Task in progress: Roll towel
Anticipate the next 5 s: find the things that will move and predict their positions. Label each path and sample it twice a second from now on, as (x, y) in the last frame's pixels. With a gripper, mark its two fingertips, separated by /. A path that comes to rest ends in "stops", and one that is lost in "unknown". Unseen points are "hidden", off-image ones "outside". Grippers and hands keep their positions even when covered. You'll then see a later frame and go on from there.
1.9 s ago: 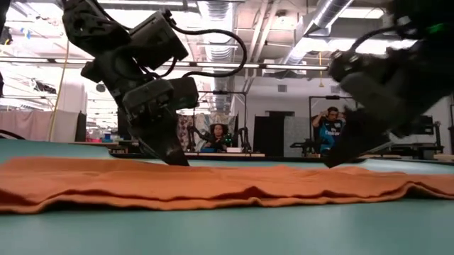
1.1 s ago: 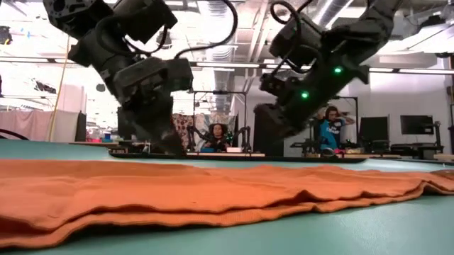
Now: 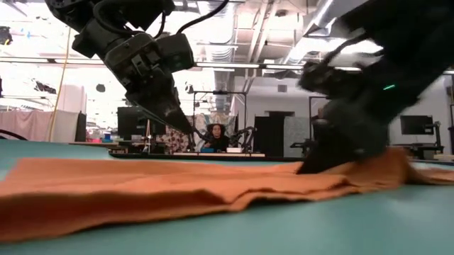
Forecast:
orange towel: (183, 190) (135, 178) (135, 178) (138, 181) (168, 186) (197, 190) (227, 194) stops
robot's left gripper: (191, 128)/(191, 128) (186, 134)/(186, 134) (197, 132)/(197, 132) (187, 169)/(187, 169) (190, 162)/(190, 162) (188, 136)/(188, 136) (178, 143)/(175, 142) (171, 154)/(164, 155) (168, 180)/(162, 183) (155, 193)/(150, 195) (145, 190)/(145, 190)
robot's right gripper: (308, 200)/(309, 199) (237, 168)/(237, 168) (243, 141)/(244, 141) (285, 182)/(285, 181) (297, 180)/(297, 179) (295, 141)/(295, 140) (287, 150)/(289, 143) (286, 168)/(287, 159) (298, 179)/(299, 171) (308, 204)/(308, 196) (304, 196)/(304, 195)

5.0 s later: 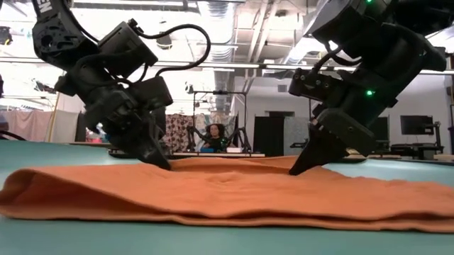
orange towel: (227, 193) (228, 166) (226, 136) (219, 132) (213, 128) (210, 138) (202, 157) (197, 166) stops
robot's left gripper: (145, 190)/(145, 190) (154, 133)/(154, 133) (181, 90)/(181, 90) (186, 73)/(186, 73) (179, 81)/(179, 81) (146, 104)/(146, 104) (120, 109)/(108, 105) (158, 128)/(160, 126) (148, 144)/(152, 140) (147, 158)/(153, 153) (158, 162)/(162, 157)
robot's right gripper: (304, 196)/(304, 195) (279, 129)/(279, 129) (253, 94)/(253, 94) (250, 70)/(250, 70) (250, 81)/(250, 81) (255, 92)/(256, 90) (280, 119)/(281, 114) (276, 116)/(282, 114) (281, 119)/(287, 116) stops

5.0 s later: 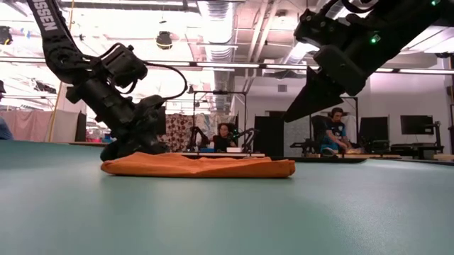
orange towel: (197, 166) (191, 160) (196, 148) (199, 160) (198, 161) (198, 162) (199, 164) stops
robot's left gripper: (158, 162)/(162, 157) (183, 135)/(183, 135) (215, 87)/(215, 87) (178, 157)/(178, 157) (182, 147)/(182, 147) (184, 145)/(184, 145) (188, 145)/(189, 145) (187, 145)/(188, 145) (186, 146)/(187, 146) stops
robot's right gripper: (284, 117)/(289, 115) (289, 126)/(296, 125) (289, 128)/(296, 126) (290, 127)/(296, 125) (291, 127)/(297, 125) (291, 126)/(297, 125) (282, 130)/(288, 126) (274, 144)/(280, 144) (263, 160)/(272, 161) (266, 169)/(276, 169) (268, 166)/(269, 166)

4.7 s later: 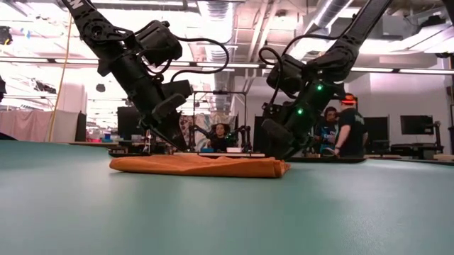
orange towel: (200, 166) (199, 166) (199, 166) (195, 166) (195, 166) (195, 166) (199, 164) (206, 162) (213, 160) (217, 158) (218, 158)
robot's left gripper: (184, 148)/(185, 147) (183, 148)/(184, 148) (183, 148)/(184, 148) (181, 149)/(182, 149) (181, 150)/(181, 150) (181, 150)/(182, 150) (181, 150)/(182, 150) (176, 144)/(177, 144) (155, 158)/(155, 158) (160, 164)/(160, 164) (167, 159)/(167, 159)
robot's right gripper: (268, 170)/(275, 169) (267, 153)/(268, 153) (271, 163)/(281, 163) (264, 150)/(274, 153) (259, 160)/(269, 162) (262, 161)/(264, 162) (260, 138)/(260, 138) (269, 141)/(269, 141) (268, 135)/(269, 135) (267, 122)/(267, 122) (268, 123)/(268, 123)

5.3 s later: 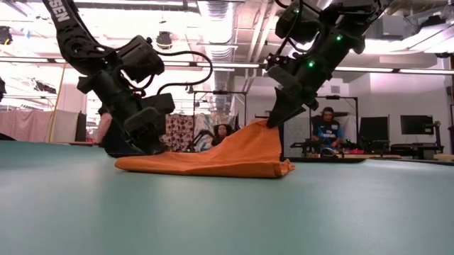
orange towel: (219, 158) (231, 162) (233, 162) (236, 160) (245, 161) (248, 161) (250, 163) (259, 164) stops
robot's left gripper: (166, 166)/(166, 166) (162, 175)/(162, 175) (179, 163)/(179, 163) (184, 157)/(184, 157) (186, 155)/(186, 155) (193, 146)/(193, 146) (193, 161)/(193, 161) (191, 180)/(191, 180) (190, 181)/(190, 181) (202, 145)/(202, 145) (198, 162)/(198, 162)
robot's right gripper: (268, 123)/(268, 123) (294, 138)/(294, 138) (288, 134)/(288, 134) (289, 134)/(290, 134) (298, 136)/(298, 136) (302, 137)/(303, 137) (303, 137)/(303, 137) (309, 140)/(310, 139) (336, 146)/(336, 146) stops

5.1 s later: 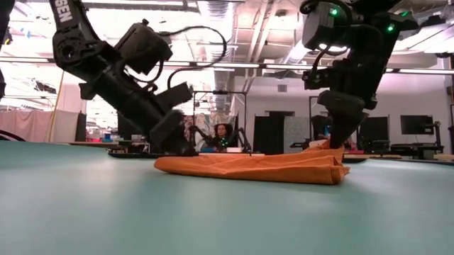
robot's left gripper: (198, 157)/(198, 157) (207, 158)/(207, 158) (214, 154)/(214, 154) (207, 162)/(207, 162) (205, 160)/(205, 160) (228, 112)/(228, 112) (248, 145)/(248, 145) (244, 163)/(244, 163) (240, 167)/(240, 167) (234, 173)/(234, 173) (233, 174)/(233, 174)
robot's right gripper: (333, 146)/(333, 146) (332, 146)/(332, 145) (329, 145)/(329, 145) (342, 150)/(343, 150) (346, 151)/(348, 150) (334, 142)/(340, 138) (304, 118)/(307, 118) (315, 173)/(316, 172) (334, 166)/(333, 166) (304, 131)/(304, 131) (315, 187)/(314, 186)

